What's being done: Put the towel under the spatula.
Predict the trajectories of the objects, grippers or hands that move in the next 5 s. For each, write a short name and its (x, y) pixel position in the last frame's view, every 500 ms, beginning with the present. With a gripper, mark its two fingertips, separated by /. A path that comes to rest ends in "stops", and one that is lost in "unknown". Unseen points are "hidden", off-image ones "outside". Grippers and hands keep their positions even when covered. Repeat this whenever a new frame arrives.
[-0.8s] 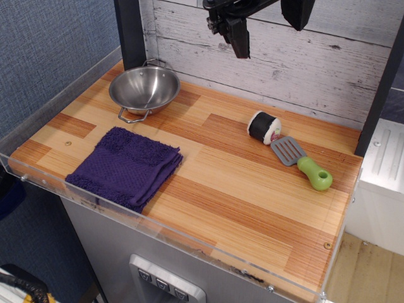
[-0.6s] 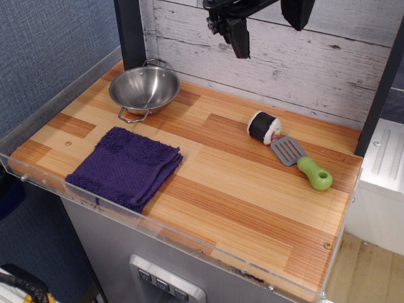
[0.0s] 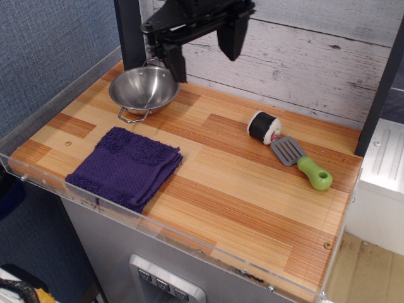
purple folded towel: (125, 168) (125, 168) (125, 168) (125, 168) (126, 167) (128, 165) (158, 166) (197, 176) (221, 192) (228, 201) (227, 203)
black robot gripper: (181, 82)/(233, 61) (126, 111)/(176, 91) (109, 141)/(156, 124) (106, 164)/(151, 149) (108, 169)/(151, 153) (112, 169)/(153, 153) (143, 169)/(184, 155) (180, 178)/(225, 168) (202, 193)/(251, 187) (209, 202)/(259, 196) (206, 191)/(258, 181)

